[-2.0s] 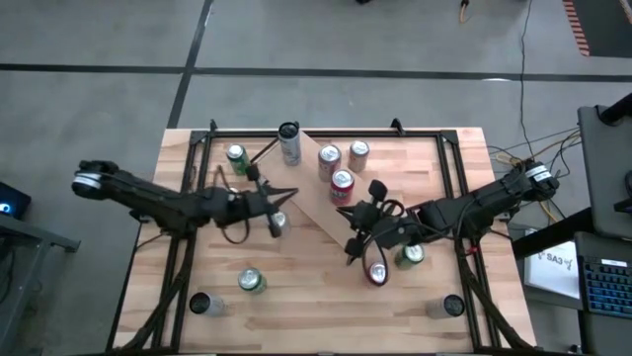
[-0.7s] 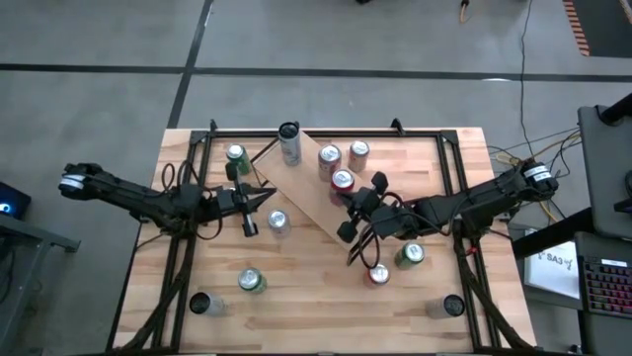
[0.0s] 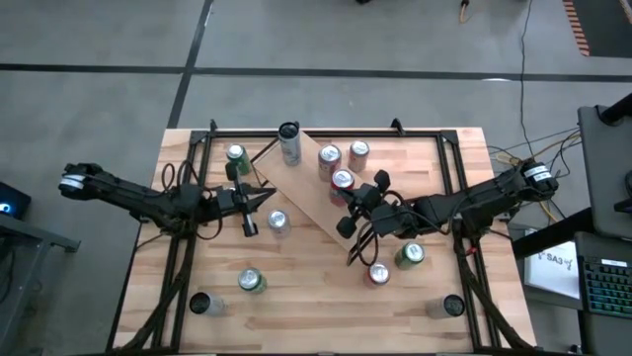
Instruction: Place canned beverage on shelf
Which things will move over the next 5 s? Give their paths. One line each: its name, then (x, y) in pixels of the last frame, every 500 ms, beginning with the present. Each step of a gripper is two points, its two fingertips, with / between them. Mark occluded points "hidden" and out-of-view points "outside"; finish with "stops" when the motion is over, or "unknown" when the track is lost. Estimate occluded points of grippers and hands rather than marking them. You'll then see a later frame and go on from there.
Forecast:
robot's right gripper: (338, 188)/(338, 188) (339, 185)/(339, 185) (338, 182)/(338, 182) (340, 179)/(340, 179) (340, 179)/(340, 179) (341, 177)/(341, 177) (331, 198)/(331, 198) (328, 253)/(328, 253) (327, 261)/(327, 261) (352, 262)/(352, 262) (376, 266)/(376, 266)

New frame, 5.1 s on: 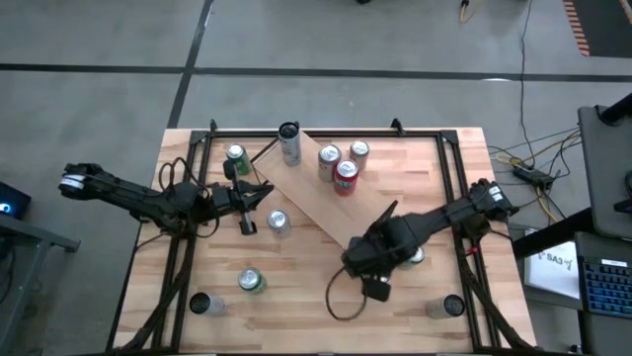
robot's right gripper: (379, 270)/(379, 270) (400, 289)/(400, 289) (407, 252)/(407, 252) (419, 239)/(419, 239) (418, 249)/(421, 239) (408, 248)/(412, 227) (413, 263)/(418, 237) (413, 263)/(418, 237) (415, 263)/(419, 238) (409, 264)/(413, 241) (409, 258)/(414, 240)

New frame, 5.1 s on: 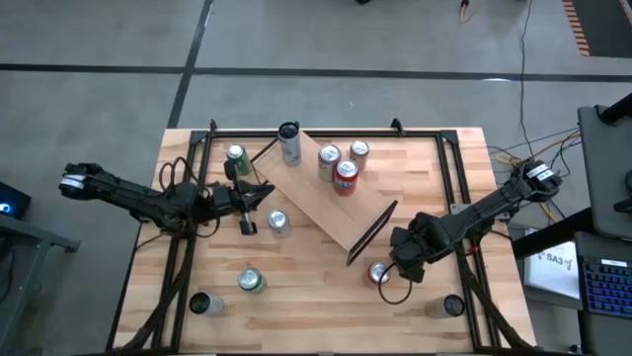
green soda can: hidden hidden (386, 250) (343, 256) (332, 243) (329, 237) (336, 229) (340, 224) (344, 219) stops
robot's left gripper: (274, 186)/(274, 186) (274, 186)/(274, 186) (272, 203)/(272, 205) (303, 212)/(301, 230) (321, 226)/(314, 252) (318, 220)/(313, 246) (310, 215)/(305, 242) (302, 197)/(302, 223) (297, 192)/(298, 218) stops
robot's right gripper: (408, 258)/(413, 240) (407, 252)/(414, 233) (389, 259)/(392, 237) (350, 265)/(348, 241) (338, 253)/(336, 231) (337, 242)/(335, 220) (350, 233)/(348, 211) (351, 222)/(351, 201) stops

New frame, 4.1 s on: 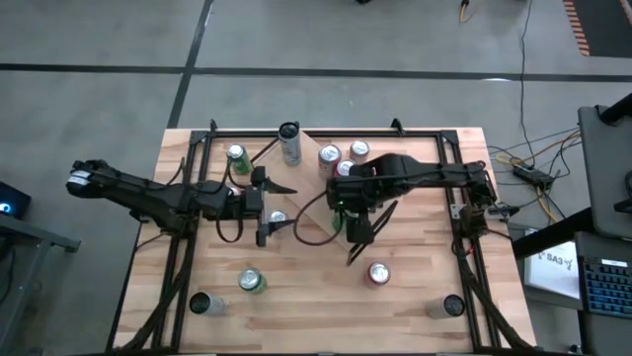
robot's left gripper: (297, 192)/(298, 218) (297, 192)/(298, 218) (297, 192)/(298, 218) (297, 193)/(298, 219) (297, 193)/(298, 219) (297, 193)/(298, 219) (297, 193)/(298, 219) (301, 196)/(302, 222) (308, 198)/(309, 224) (319, 220)/(318, 232) (323, 227)/(323, 227)
robot's right gripper: (351, 223)/(352, 202) (352, 224)/(353, 203) (352, 221)/(354, 199) (352, 222)/(355, 199) (352, 222)/(355, 199) (351, 223)/(354, 199) (352, 219)/(355, 192) (350, 227)/(354, 199) (356, 216)/(362, 188) (357, 242)/(357, 232) (358, 244)/(358, 244)

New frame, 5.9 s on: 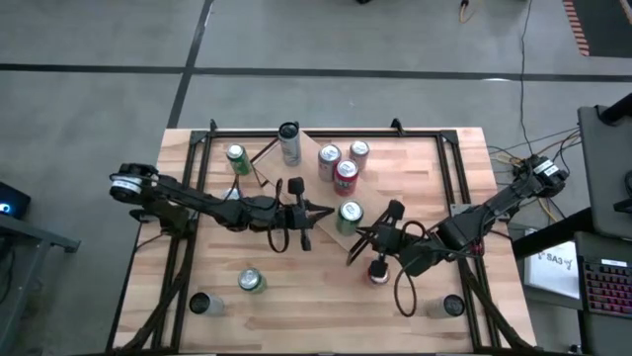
robot's left gripper: (334, 209)/(334, 209) (340, 211)/(340, 211) (341, 220)/(341, 220) (335, 218)/(335, 218) (335, 209)/(335, 209) (338, 212)/(338, 212) (338, 212)/(338, 212) (342, 213)/(342, 213) (324, 215)/(324, 215) (291, 201)/(291, 201) (288, 200)/(288, 200)
robot's right gripper: (355, 230)/(356, 230) (356, 226)/(356, 226) (366, 217)/(366, 217) (365, 220)/(365, 220) (364, 216)/(364, 216) (366, 211)/(367, 211) (365, 208)/(365, 208) (364, 211)/(364, 211) (353, 219)/(353, 218) (348, 218)/(348, 217) (340, 216)/(340, 215)

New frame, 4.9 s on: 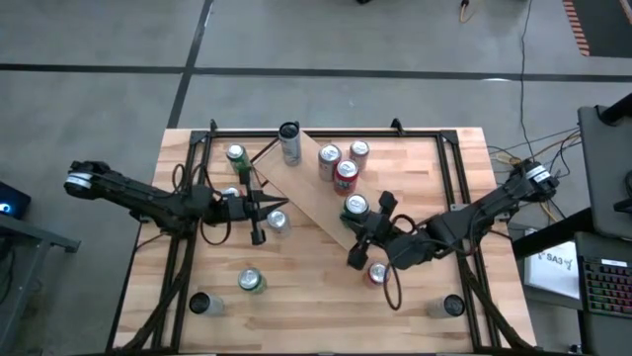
green soda can: (354, 212) (354, 212) (357, 208) (360, 204) (360, 203) (361, 202) (364, 199) stops
robot's right gripper: (340, 216)/(340, 215) (345, 215)/(345, 215) (355, 208)/(355, 208) (354, 208)/(354, 208) (350, 204)/(350, 204) (352, 202)/(352, 202) (359, 199)/(359, 199) (353, 209)/(353, 208) (348, 206)/(348, 205) (359, 189)/(359, 189) (365, 186)/(365, 186)

